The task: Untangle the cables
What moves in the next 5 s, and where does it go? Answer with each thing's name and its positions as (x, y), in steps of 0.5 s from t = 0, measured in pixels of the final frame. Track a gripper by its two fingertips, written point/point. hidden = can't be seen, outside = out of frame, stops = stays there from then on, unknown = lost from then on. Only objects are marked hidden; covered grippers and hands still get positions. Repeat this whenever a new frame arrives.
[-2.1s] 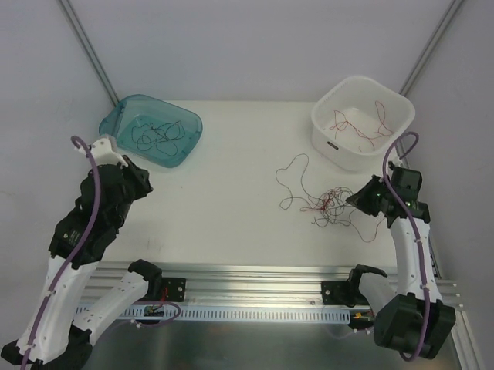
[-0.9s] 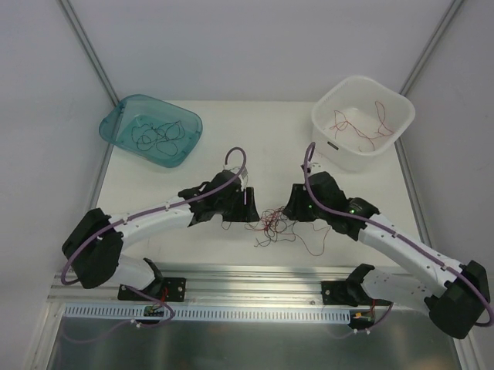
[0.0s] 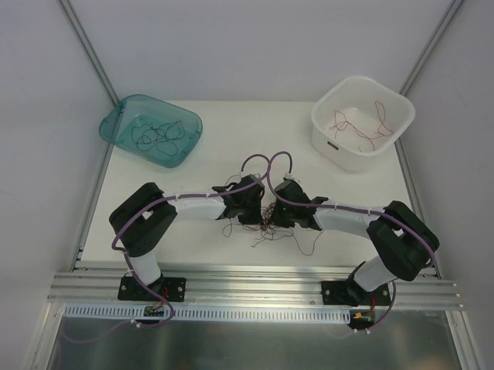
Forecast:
thin black cable: (272, 222) (276, 214) (287, 217) (300, 212) (287, 223) (287, 223) (307, 214) (362, 189) (331, 194) (298, 208) (284, 213)
thin black cable: (249, 211) (252, 207) (228, 206) (225, 213) (232, 221) (232, 223) (223, 223) (200, 222) (193, 220) stops
thin red cable: (291, 234) (282, 231) (259, 227) (245, 215) (255, 217) (256, 219) (252, 219) (239, 214) (234, 213) stops
thin red cable: (263, 223) (256, 214) (232, 207) (217, 211) (232, 224) (232, 224) (225, 224) (202, 221) (197, 219) stops
robot's left gripper: (262, 223)/(263, 223) (238, 210)/(238, 209) (201, 202)/(202, 202) (188, 205)/(189, 205) (205, 217)/(227, 216) (245, 216)/(265, 223) (251, 221)/(252, 221) (211, 210)/(211, 210) (202, 207)/(212, 205) (212, 200)/(234, 202) (255, 209)/(273, 221)
robot's right gripper: (269, 222)/(269, 222) (296, 218)/(296, 218) (328, 213)/(328, 213) (334, 202)/(334, 202) (310, 214)/(310, 214) (305, 207)/(305, 207) (311, 204)/(311, 204) (375, 177)/(375, 177) (350, 188)/(350, 188) (306, 201)/(306, 201) (291, 200)/(291, 200)

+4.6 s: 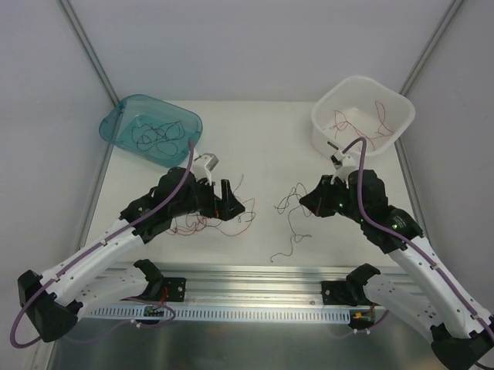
thin black cable: (292, 212) (283, 214) (280, 216) (278, 206) (223, 156) (166, 106) (156, 118) (156, 135) stops
robot's left gripper: (223, 201)/(244, 207) (262, 209)/(279, 223) (279, 207)/(279, 207) (276, 194)/(277, 194) (245, 134)/(245, 134) (159, 94)/(160, 93) (140, 101)/(142, 100) (136, 128)/(158, 113) (186, 185)/(210, 179) (207, 221)/(227, 220) (221, 218)/(238, 221)
robot's right gripper: (301, 200)/(301, 200) (288, 200)/(288, 200) (283, 203)/(283, 203) (293, 205)/(314, 200) (311, 214)/(336, 207) (308, 224)/(332, 217) (305, 225)/(329, 218) (297, 228)/(321, 220) (281, 230)/(303, 222) (269, 239)/(291, 231) (265, 240)/(287, 232)

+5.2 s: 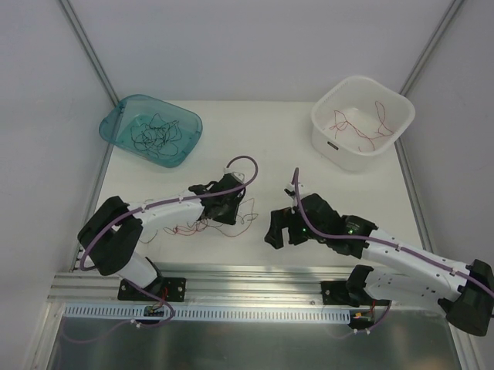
thin black cable: (194, 217) (219, 213) (234, 210) (233, 210) (231, 210) (220, 212) (185, 214) (179, 216) (185, 217) stops
thin red cable: (234, 213) (254, 207) (266, 203) (263, 204) (258, 204) (274, 207) (325, 201) (324, 202) (313, 203) (339, 154) (356, 123)
thin red cable: (197, 219) (226, 211) (244, 207) (243, 206) (242, 204) (235, 203) (203, 203) (184, 208) (179, 213) stops
robot's left gripper: (228, 219)/(234, 220) (251, 187)/(252, 187) (253, 182)/(253, 182) (247, 184)/(248, 184) (241, 182)/(242, 182) (230, 176)/(231, 176) (145, 168)/(146, 168) (176, 190)/(185, 189) (203, 201)/(227, 204) (169, 194)/(197, 193) (161, 198)/(190, 198)
robot's right gripper: (266, 238)/(288, 231) (276, 229)/(298, 225) (271, 221)/(290, 222) (261, 209)/(279, 214) (257, 210)/(269, 215) (272, 211)/(272, 211) (351, 184)/(351, 184) (333, 173)/(333, 173) (314, 182)/(314, 182) (347, 117)/(347, 117) (370, 83)/(370, 83)

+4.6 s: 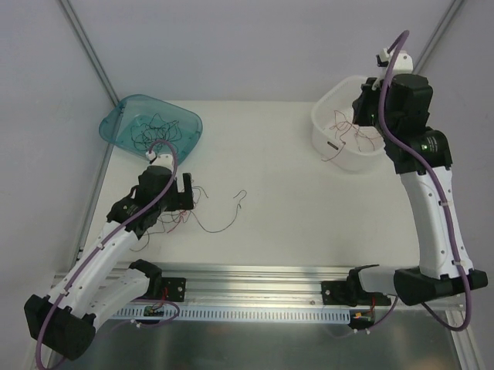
thin black cable: (185, 217) (185, 217) (185, 217) (185, 217) (185, 217) (191, 218) (212, 221) (220, 224) (222, 223) (257, 220) (289, 216)
thin red cable: (347, 139) (360, 118) (358, 120) stops
thin red cable: (179, 213) (179, 213) (179, 213) (179, 213) (179, 213) (189, 212) (222, 210) (229, 210) (231, 209) (235, 221) (232, 220)
robot's left gripper: (162, 197)/(191, 196) (161, 198)/(190, 199) (159, 199)/(188, 198) (165, 208)/(191, 206) (177, 212)/(186, 211) (189, 215)/(190, 215) (221, 215)/(221, 215) (231, 215)/(231, 215) (232, 216)/(233, 216) (227, 232)/(228, 232) (216, 233)/(216, 233)
robot's right gripper: (357, 103)/(357, 103) (367, 85)/(374, 85) (313, 112)/(335, 111) (256, 212)/(274, 202) (238, 231)/(255, 219) (230, 232)/(248, 222) (235, 229)/(249, 225) (237, 227)/(248, 224) (242, 224)/(243, 223) (272, 209)/(272, 209) (311, 205)/(311, 205)

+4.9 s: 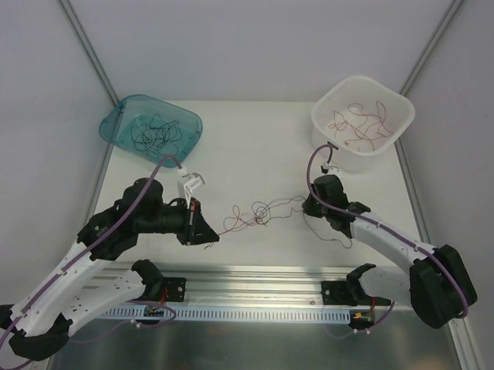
thin black cable: (286, 217) (301, 212) (317, 207) (307, 208) stops
thin red cable: (238, 224) (209, 208) hidden (174, 191) (221, 198) (242, 204) (247, 208) (248, 205) (279, 170) (345, 119) (351, 122)
robot's left gripper: (219, 237)/(220, 238) (176, 205)/(176, 205) (155, 203)/(156, 203) (176, 198)/(177, 198) (220, 201)/(221, 201) (240, 204)/(241, 204) (246, 208)/(247, 208) (245, 210)/(249, 213) (220, 192)/(241, 196) (194, 197)/(217, 195) (191, 199)/(215, 197)
robot's right gripper: (304, 205)/(304, 205) (337, 208)/(337, 208) (346, 212)/(346, 212) (324, 208)/(330, 210) (290, 198)/(309, 198) (255, 198)/(276, 203) (244, 199)/(259, 204) (252, 202)/(252, 202) (282, 170)/(282, 170) (357, 109)/(357, 109) (354, 96)/(373, 103)

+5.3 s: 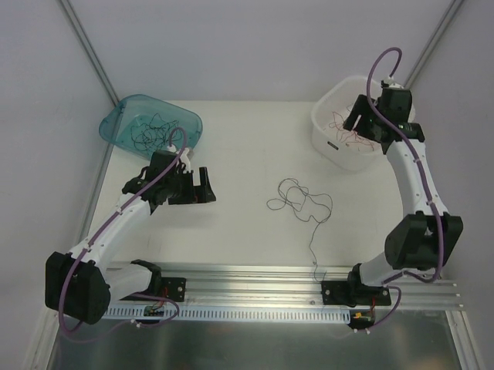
thin black cable: (303, 208) (303, 208) (303, 208) (296, 202) (269, 189) (268, 200) (263, 202) (260, 201) (266, 197) (269, 200) (272, 205)
robot's left gripper: (191, 199)/(215, 198) (191, 198)/(215, 197) (191, 199)/(215, 198) (191, 199)/(215, 198) (191, 198)/(215, 197) (195, 198)/(218, 197) (225, 217)/(243, 214) (239, 223)/(247, 221) (251, 213)/(258, 211) (253, 213)/(263, 210) (257, 215)/(268, 211)
robot's right gripper: (346, 123)/(365, 131) (329, 196)/(341, 202) (326, 203)/(334, 206) (316, 182)/(316, 182) (291, 144)/(291, 144) (283, 167)/(283, 167) (274, 162)/(274, 162) (271, 162)/(271, 162) (276, 163)/(276, 163) (283, 164)/(283, 164) (285, 169)/(285, 169)

